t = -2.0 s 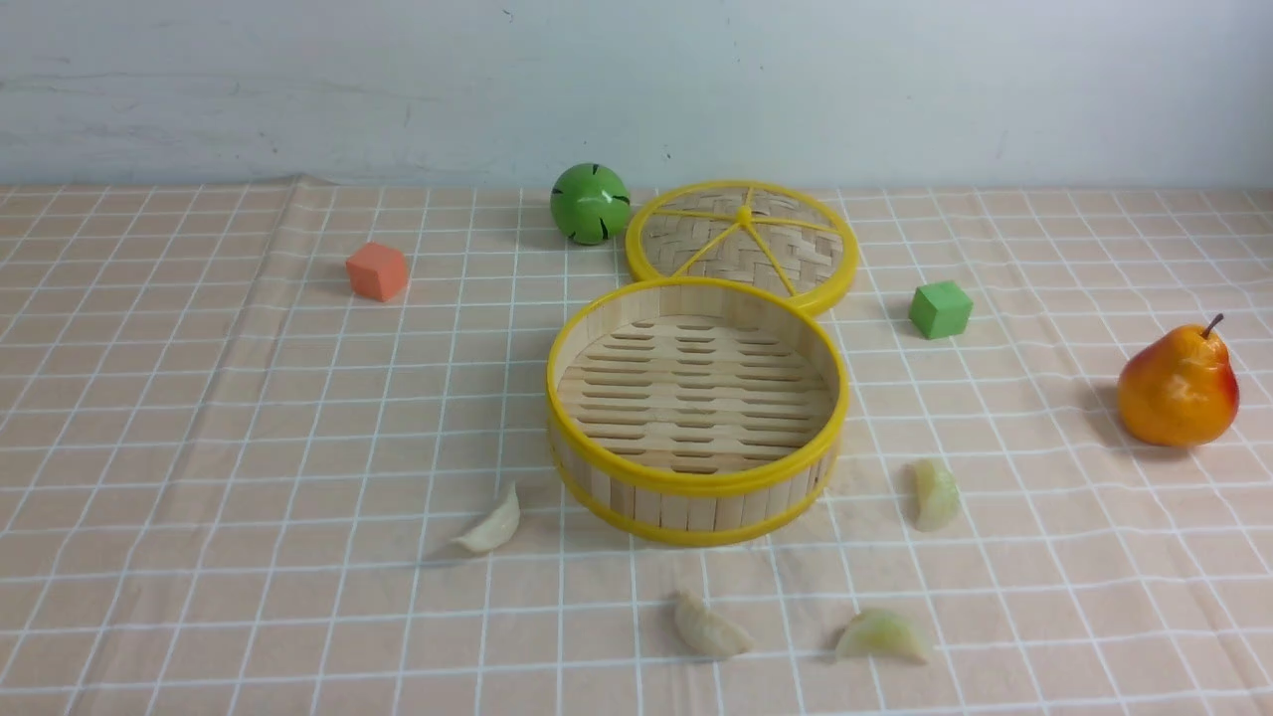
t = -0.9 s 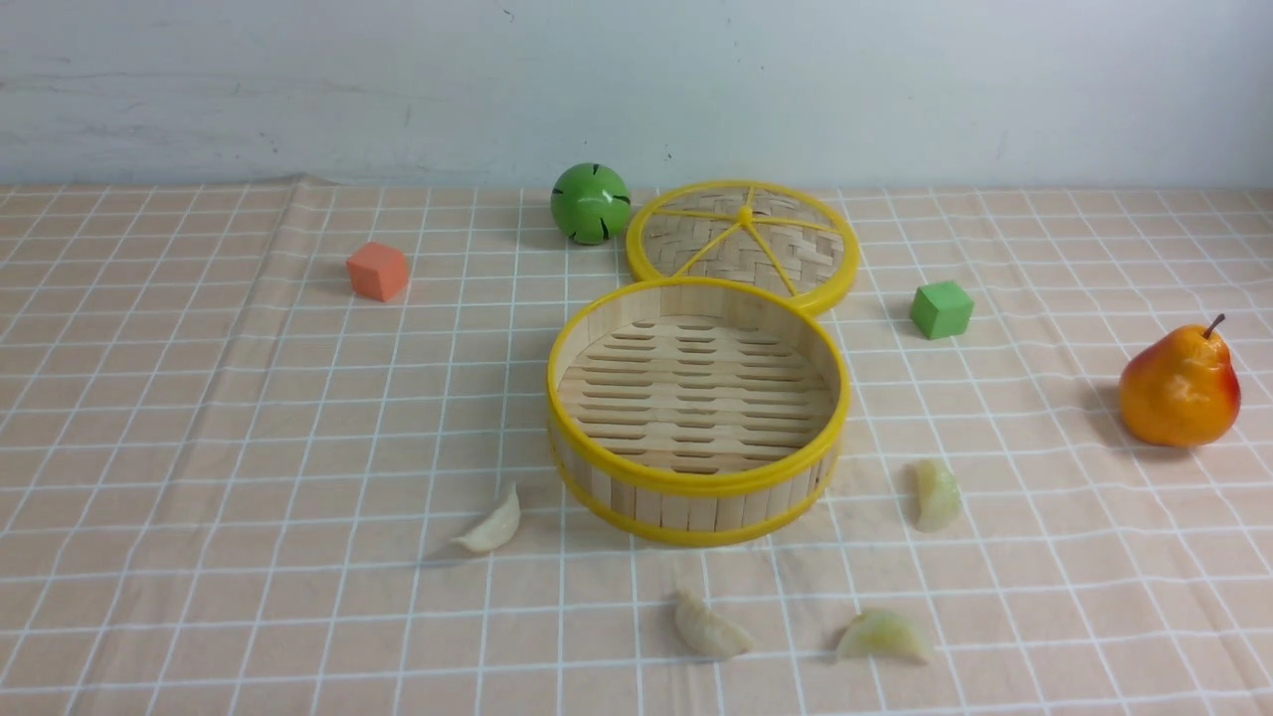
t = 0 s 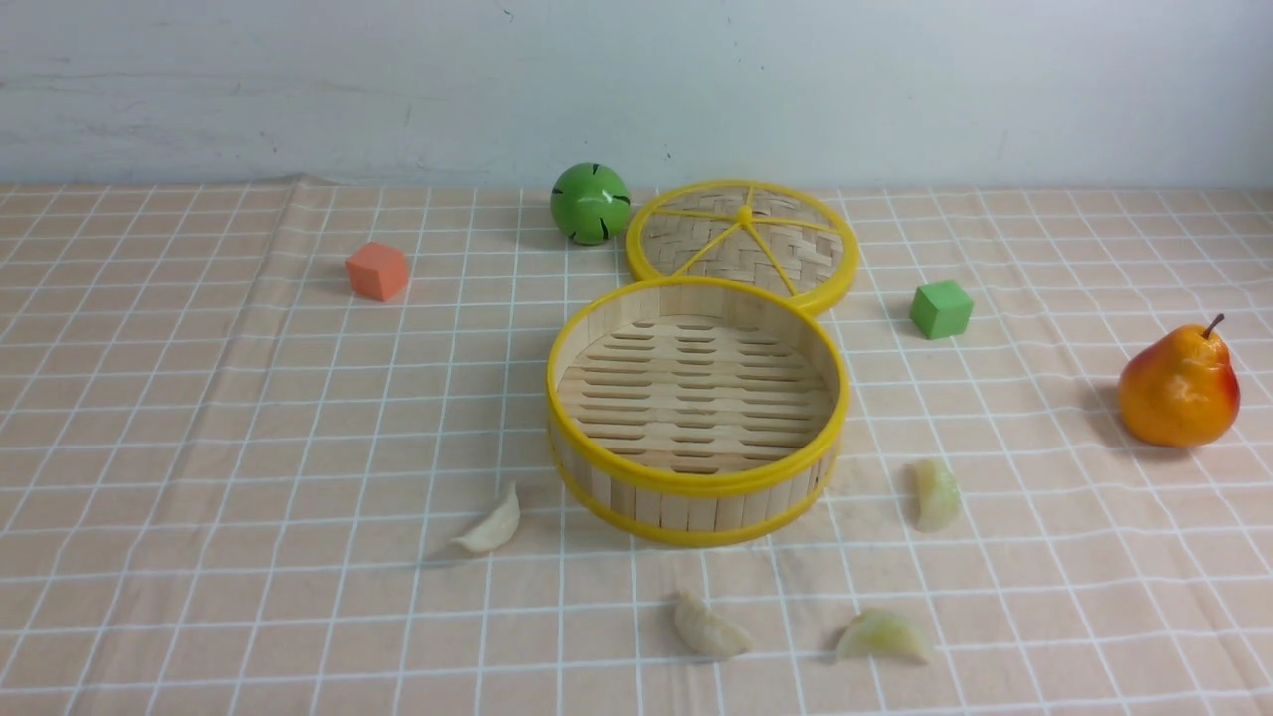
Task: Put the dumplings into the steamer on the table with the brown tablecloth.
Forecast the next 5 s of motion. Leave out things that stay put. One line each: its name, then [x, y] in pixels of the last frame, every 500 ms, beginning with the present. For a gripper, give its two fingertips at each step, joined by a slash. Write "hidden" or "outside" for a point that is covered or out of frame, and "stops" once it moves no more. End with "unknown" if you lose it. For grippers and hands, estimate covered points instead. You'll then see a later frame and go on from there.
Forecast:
white dumpling: [489, 525] [489, 525] [489, 525] [489, 525] [489, 525] [489, 525] hidden hidden hidden [726, 378] hidden
robot's left gripper: outside outside/[116, 697] [101, 670]/[103, 652] [133, 605]/[133, 605] [359, 534]/[360, 534] [437, 504]/[511, 545] [478, 522]/[507, 537] [625, 357]/[662, 371] [725, 372]/[759, 378] [662, 391]/[742, 422] [751, 537]/[781, 607]
robot's right gripper: outside outside outside [1197, 592]/[1198, 591] outside outside outside outside outside outside outside

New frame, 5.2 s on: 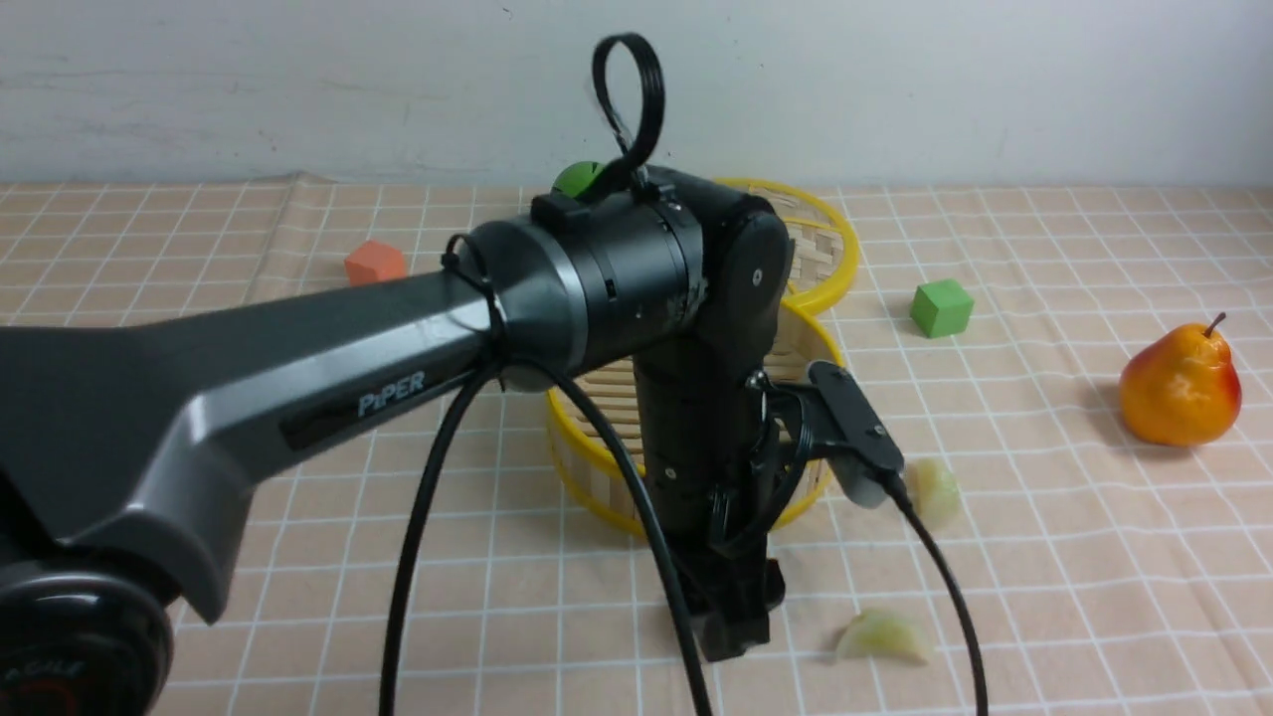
white dumpling: hidden [702, 642] hidden hidden [652, 356] [631, 371] [642, 378] stops
pale green dumpling: [881, 636] [881, 636] [881, 636] [881, 636] [881, 636] [881, 636] [881, 636] [881, 636] [855, 561] [811, 434] [713, 439]
robot's left gripper: [712, 582]/[734, 651] [725, 592]/[742, 655] [702, 636]/[714, 674] [744, 495]/[769, 527] [623, 313]/[658, 322] [626, 360]/[658, 367] [582, 293]/[659, 310] [522, 94]/[522, 94] [257, 305]/[257, 305] [12, 670]/[12, 670] outside
robot's right gripper: outside outside outside outside outside outside/[1225, 712] [1062, 688]/[1090, 667] [889, 621]/[944, 563] [865, 645]/[889, 616] [788, 431]/[813, 412] [666, 421]/[691, 405]

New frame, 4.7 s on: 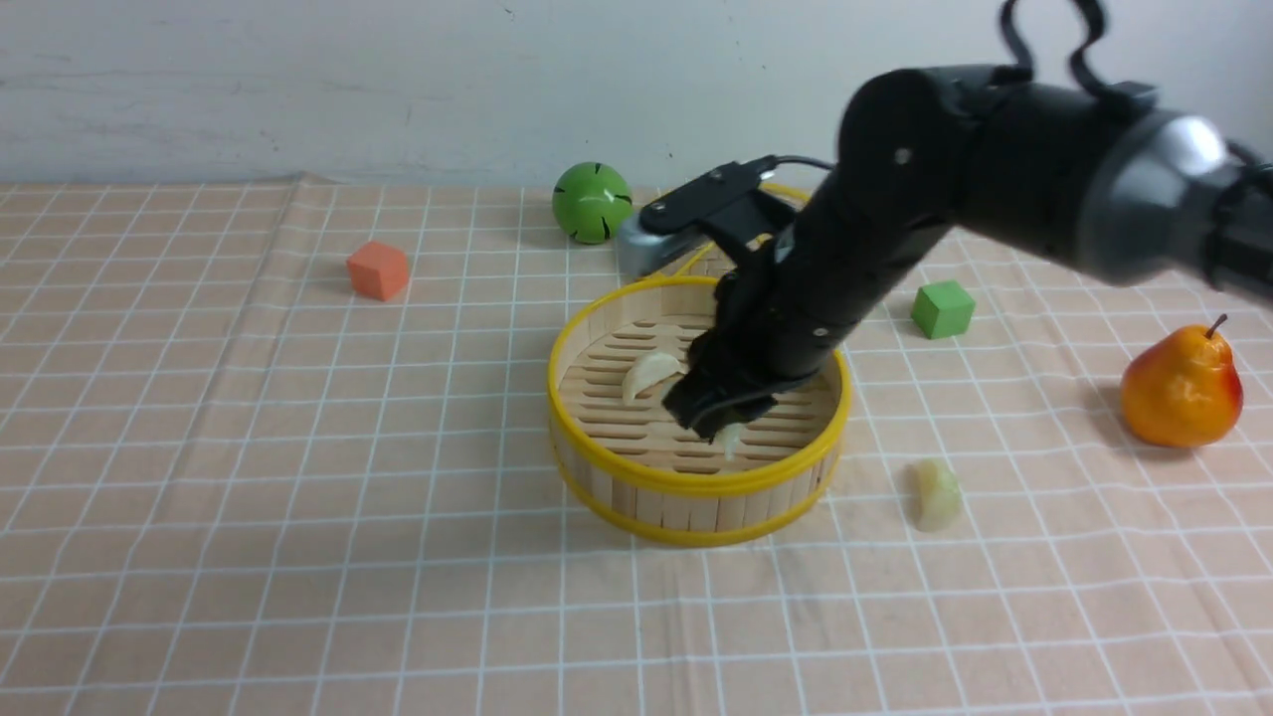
pale green dumpling: [728, 436] [703, 442] [684, 443] [674, 438] stops
pale green dumpling: [933, 493] [933, 493] [933, 493] [933, 493] [941, 496] [921, 462] [803, 358] [781, 387] [759, 416] [746, 434] [746, 434]
robot's right gripper: [700, 424]/[724, 405] [659, 443]/[695, 423] [726, 373]/[785, 336] [952, 484]/[1021, 464] [899, 514]/[962, 503] [925, 453]/[961, 446] [753, 349]/[787, 333] [723, 434]/[754, 418] [740, 452]/[791, 428] [814, 232]/[841, 221] [1113, 387]/[1113, 387]

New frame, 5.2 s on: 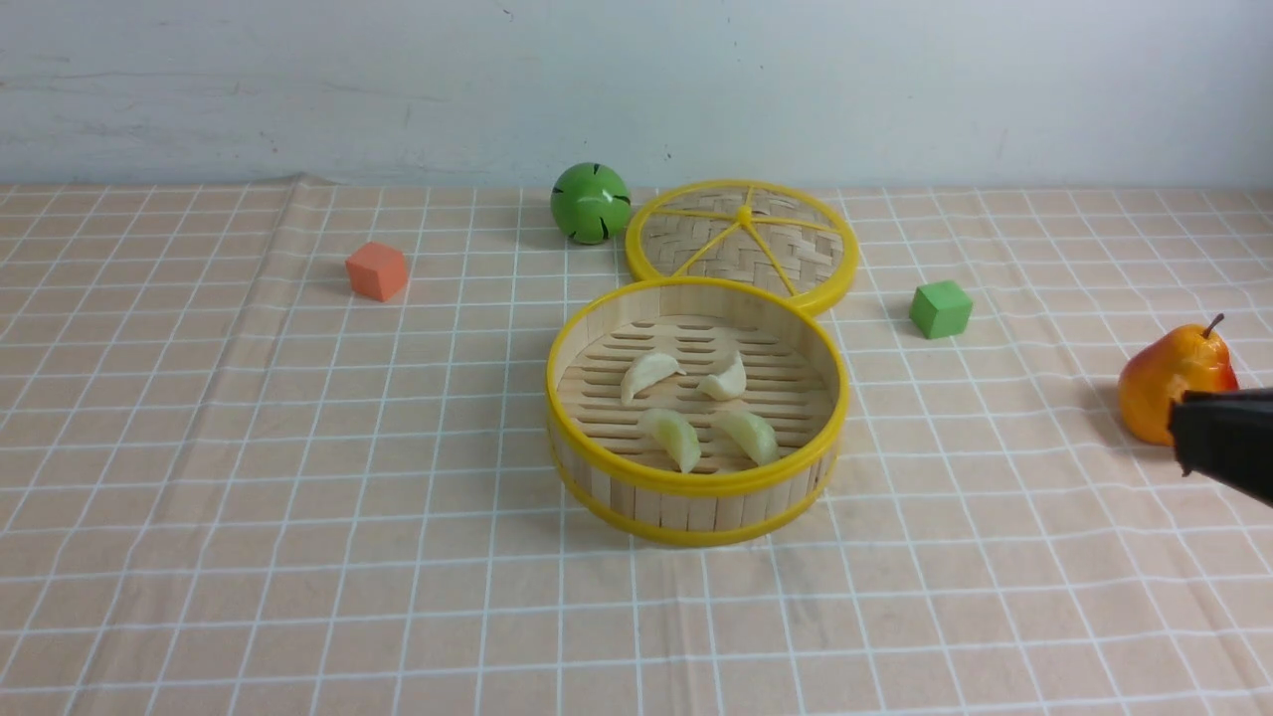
robot's left gripper: outside outside outside outside outside outside [11, 647]/[31, 651] outside outside stops
robot's right gripper: [1175, 428]/[1175, 428] [1224, 446]/[1224, 446] outside outside outside stops

